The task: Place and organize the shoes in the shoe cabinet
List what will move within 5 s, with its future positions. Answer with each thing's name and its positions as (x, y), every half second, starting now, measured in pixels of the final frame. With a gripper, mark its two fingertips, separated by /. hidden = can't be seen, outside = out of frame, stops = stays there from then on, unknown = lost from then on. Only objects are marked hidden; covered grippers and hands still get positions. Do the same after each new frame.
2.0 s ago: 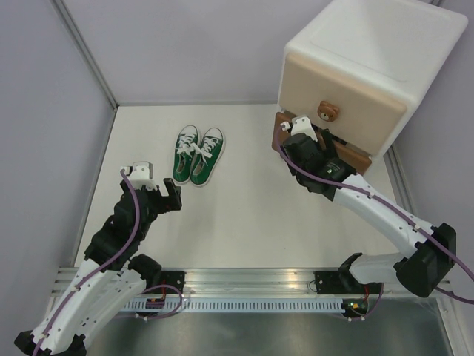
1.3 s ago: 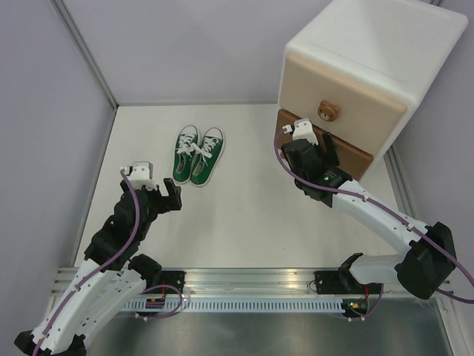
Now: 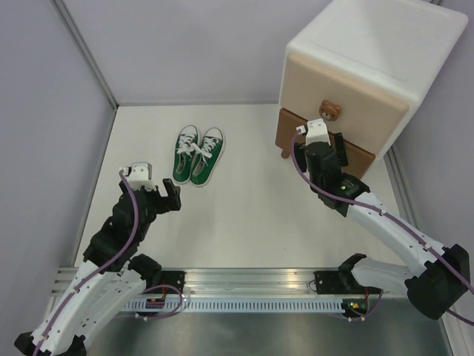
white shoe cabinet: (368, 84) (368, 84) (368, 84) (368, 84) (368, 84) (367, 85) (366, 87) (364, 90) (363, 90) (362, 91) (360, 93)
beige drawer with bear knob: (342, 102) (342, 102) (342, 102) (342, 102) (341, 102) (339, 104) (332, 108) (326, 112) (326, 112) (324, 114) (320, 117)
brown drawer with bear knob: (324, 147) (324, 147) (324, 147) (324, 147) (324, 147) (322, 148) (318, 151) (315, 155) (314, 155) (313, 156) (310, 159)
robot's right gripper: (308, 154)/(336, 148) (307, 151)/(338, 142) (319, 122)/(354, 117) (315, 116)/(349, 109) (306, 119)/(338, 108) (303, 125)/(334, 111) (299, 136)/(327, 119) (300, 142)/(328, 125) (296, 132)/(324, 117) (290, 138)/(316, 121) (289, 144)/(312, 125)

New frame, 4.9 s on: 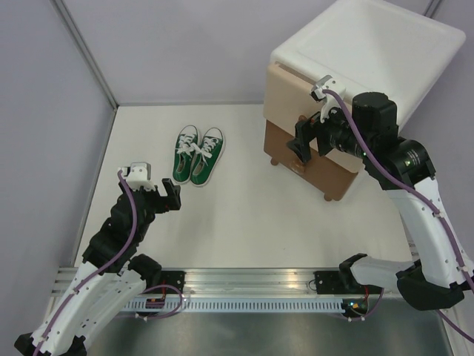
beige drawer with bear knob: (320, 117) (318, 119) (318, 120) (318, 120) (318, 120) (318, 120) (318, 120) (318, 120) (318, 120) (317, 121) (312, 124)
robot's left gripper: (151, 187)/(178, 186) (170, 182)/(196, 183) (182, 171)/(206, 171) (202, 170)/(226, 174) (242, 148)/(270, 157) (275, 127)/(306, 138) (289, 127)/(317, 139) (296, 131)/(312, 138) (293, 128)/(318, 138) (300, 124)/(318, 132) (288, 130)/(307, 139)
robot's right gripper: (288, 144)/(312, 125) (289, 144)/(314, 126) (292, 142)/(317, 124) (298, 131)/(325, 113) (327, 90)/(365, 83) (348, 88)/(388, 89) stops

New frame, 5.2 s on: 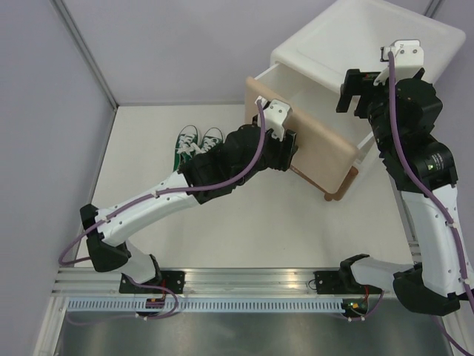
beige drawer with bear knob: (309, 126) (301, 133) (293, 139) (288, 143) stops
robot's left gripper: (278, 138)/(296, 147) (257, 158)/(275, 168) (241, 171)/(258, 181) (232, 179)/(247, 189) (227, 181)/(242, 192) (216, 184)/(238, 199) (200, 179)/(225, 191) (188, 138)/(219, 143) (160, 92)/(188, 84) (173, 136)/(188, 131) (191, 154)/(200, 152)
robot's right gripper: (345, 87)/(384, 86) (344, 85)/(383, 84) (344, 84)/(383, 84) (344, 81)/(383, 82) (348, 78)/(387, 80) (349, 78)/(388, 80) (349, 82)/(388, 82) (345, 101)/(383, 95) (346, 109)/(384, 102) (354, 127)/(393, 121) (365, 140)/(404, 134)

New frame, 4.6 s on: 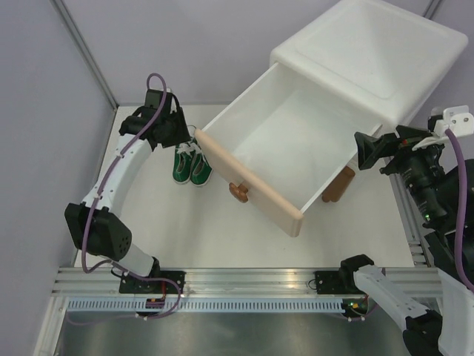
green sneaker with white laces: (207, 156) (207, 156) (207, 156) (205, 156) (196, 150) (181, 125) (174, 85) (223, 84) (265, 103) (285, 124) (300, 140)
robot's left gripper: (178, 142)/(190, 139) (195, 158)/(204, 156) (204, 171)/(213, 170) (210, 172)/(210, 172) (205, 161)/(205, 161) (192, 141)/(192, 141) (183, 95)/(183, 95) (232, 108)/(232, 108) (275, 129)/(275, 129) (291, 152)/(291, 152) (301, 165)/(301, 165)
robot's right gripper: (359, 132)/(398, 125) (366, 143)/(405, 136) (366, 145)/(405, 138) (364, 146)/(402, 140) (366, 148)/(404, 142) (368, 150)/(406, 144) (371, 152)/(409, 145) (371, 154)/(409, 147) (372, 156)/(411, 149) stops

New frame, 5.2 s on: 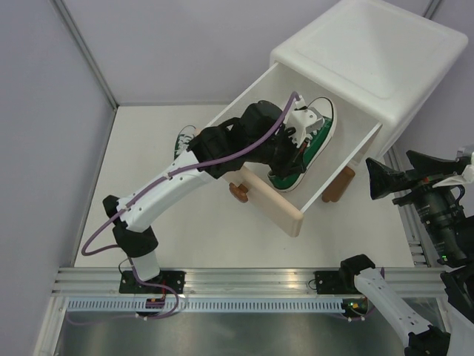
green sneaker with white laces: (304, 145) (305, 152) (307, 158) (308, 162) stops
robot's left gripper: (305, 170)/(305, 170) (306, 176)/(306, 176) (304, 182)/(304, 182) (303, 172)/(309, 182) (292, 145)/(310, 170) (242, 97)/(274, 114) (161, 88)/(193, 86) (161, 130)/(184, 123) (174, 154)/(188, 150) (172, 161)/(184, 157) (171, 170)/(181, 166)
robot's right gripper: (370, 157)/(408, 150) (371, 148)/(409, 141) (365, 133)/(404, 127) (366, 131)/(405, 124) (366, 131)/(405, 124) (365, 130)/(404, 124) (365, 130)/(404, 124) (366, 133)/(405, 126) (365, 134)/(404, 128) stops

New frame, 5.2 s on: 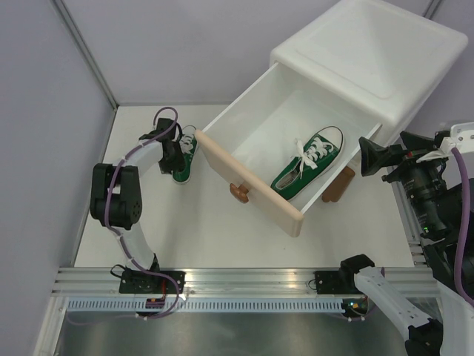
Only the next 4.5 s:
green sneaker with white laces: (185, 154) (185, 151) (184, 148) (177, 136) (178, 161) (179, 177) stops
robot's left gripper: (172, 173)/(182, 170) (174, 173)/(174, 173) (172, 165)/(172, 165) (162, 139)/(162, 139) (169, 177)/(169, 177) (166, 194)/(173, 190) (166, 197)/(178, 193) (163, 196)/(171, 193) (161, 194)/(169, 192) (166, 190)/(167, 190)
robot's right gripper: (363, 137)/(402, 131) (364, 139)/(403, 133) (364, 140)/(403, 134) (365, 140)/(404, 134) (363, 145)/(401, 139) (358, 146)/(396, 140) (355, 148)/(392, 142) stops

